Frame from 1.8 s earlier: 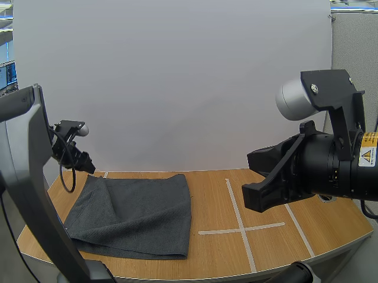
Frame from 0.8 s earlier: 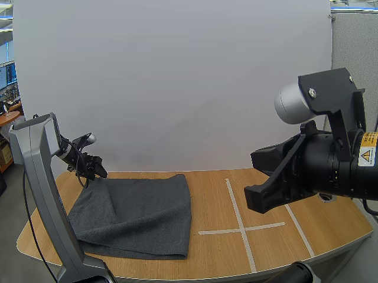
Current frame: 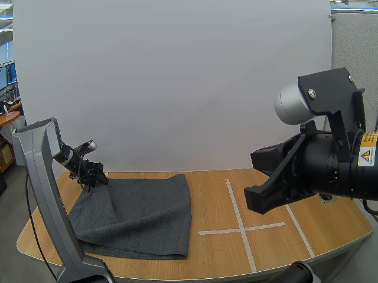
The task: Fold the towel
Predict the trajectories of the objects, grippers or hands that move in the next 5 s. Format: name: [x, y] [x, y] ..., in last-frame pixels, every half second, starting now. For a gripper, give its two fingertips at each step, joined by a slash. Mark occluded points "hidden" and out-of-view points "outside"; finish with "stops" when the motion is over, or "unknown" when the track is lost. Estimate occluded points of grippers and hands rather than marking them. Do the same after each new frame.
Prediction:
robot's left gripper: [98, 184]/[109, 181] [102, 183]/[108, 182] [98, 182]/[109, 179] [100, 181]/[108, 179] [101, 180]/[107, 179] [98, 172]/[99, 171] [91, 176]/[91, 176] [90, 175]/[90, 175] [88, 172]/[88, 172] [85, 172]/[91, 172] [85, 163]/[99, 161]
robot's right gripper: [253, 160]/[253, 160] [253, 160]/[253, 160] [253, 159]/[253, 159] [254, 159]/[254, 159] [254, 159]/[254, 159] [254, 159]/[254, 159] [256, 159]/[256, 159] [256, 159]/[256, 159] [257, 158]/[257, 158] [257, 158]/[257, 158] [264, 159]/[264, 159]

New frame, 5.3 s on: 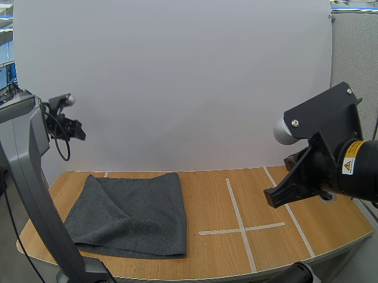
robot's left gripper: [74, 142]/[89, 140] [70, 113]/[88, 112] [71, 108]/[89, 107] [88, 60]/[110, 64] [77, 3]/[104, 9] [80, 3]/[113, 10] [59, 84]/[93, 85] [60, 108]/[95, 110] [52, 107]/[89, 108] [51, 108]/[88, 109] [46, 110]/[84, 112]
robot's right gripper: [285, 165]/[285, 165] [264, 168]/[264, 168] [209, 179]/[209, 179] [214, 177]/[214, 177] [212, 179]/[212, 179] [210, 182]/[210, 182] [201, 179]/[201, 179] [182, 196]/[195, 196] [178, 202]/[190, 203] [170, 205]/[182, 208] [176, 207]/[176, 207]

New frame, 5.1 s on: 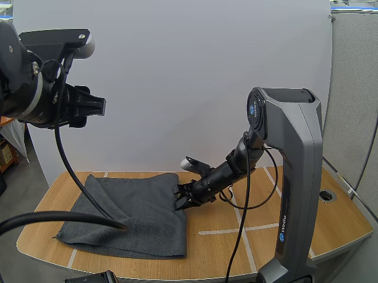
dark gray towel: [130, 217] [158, 215] [184, 213] [201, 212] stops
robot's left gripper: [47, 110]/[84, 112] [47, 111]/[84, 113] [48, 110]/[85, 112] [57, 108]/[94, 108] [54, 98]/[90, 100] [67, 120]/[100, 125] [84, 161]/[113, 164] [110, 169]/[133, 169] [132, 178]/[136, 177] [147, 188]/[147, 188] [151, 199]/[151, 199]
robot's right gripper: [179, 207]/[180, 207] [197, 198]/[197, 198] [228, 187]/[228, 187] [248, 187]/[248, 187] [244, 190]/[255, 188] [237, 177]/[253, 175] [240, 173]/[240, 173] [237, 172]/[237, 172] [220, 177]/[220, 177] [224, 179]/[224, 179] [227, 184]/[227, 184]

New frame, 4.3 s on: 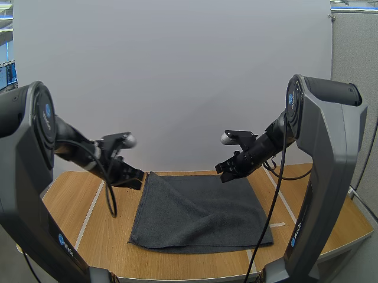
robot's left gripper: [139, 184]/[139, 184] [153, 195]/[153, 195] [148, 205]/[148, 205] [147, 208]/[147, 208] [146, 210]/[146, 210] [143, 215]/[143, 215] [137, 220]/[137, 220] [138, 219]/[138, 219] [139, 183]/[139, 183] [141, 188]/[141, 188] [147, 190]/[147, 190]
robot's right gripper: [223, 179]/[223, 179] [225, 179]/[225, 179] [224, 185]/[224, 185] [226, 188]/[226, 188] [228, 188]/[228, 188] [229, 187]/[229, 187] [233, 185]/[233, 185] [233, 183]/[233, 183] [225, 167]/[225, 167] [203, 173]/[203, 173] [184, 184]/[184, 184]

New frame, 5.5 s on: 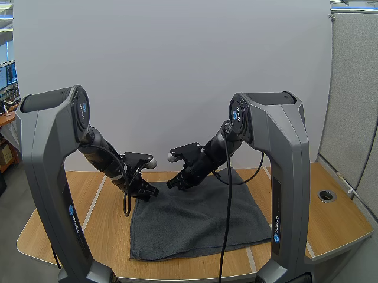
robot's left gripper: [148, 198]/[148, 198] [148, 201]/[148, 201] [144, 204]/[144, 204] [139, 206]/[139, 206] [137, 204]/[137, 204] [137, 172]/[137, 172] [152, 178]/[152, 178] [162, 184]/[162, 184] [164, 186]/[164, 186] [168, 186]/[168, 186] [168, 186]/[168, 186]
robot's right gripper: [181, 188]/[181, 188] [186, 183]/[186, 183] [190, 181]/[190, 181] [194, 179]/[194, 179] [197, 167]/[197, 167] [219, 202]/[219, 202] [218, 214]/[218, 214] [218, 233]/[218, 233] [223, 242]/[223, 242] [227, 238]/[227, 238] [227, 245]/[227, 245]

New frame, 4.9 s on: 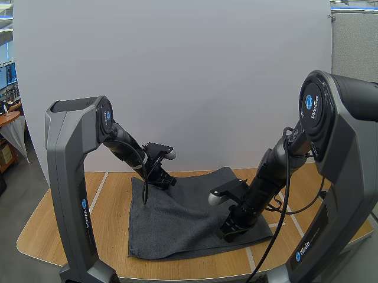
dark gray towel: [196, 215] [196, 215] [193, 218] [191, 222] [191, 222] [191, 222] [191, 222] [190, 222] [188, 221] [184, 221] [184, 222]
robot's left gripper: [168, 186]/[168, 186] [165, 184]/[165, 184] [162, 181]/[162, 181] [163, 158]/[163, 158] [169, 170]/[169, 170] [165, 216]/[165, 216] [156, 231]/[156, 231] [155, 232]/[155, 232] [146, 235]/[146, 235] [137, 233]/[137, 233] [144, 231]/[144, 231]
robot's right gripper: [228, 243]/[228, 243] [226, 250]/[226, 250] [223, 262]/[223, 262] [223, 260]/[223, 260] [219, 212]/[219, 212] [212, 191]/[212, 191] [216, 194]/[216, 194] [218, 197]/[218, 197] [228, 192]/[228, 192] [227, 190]/[227, 190] [221, 172]/[221, 172]

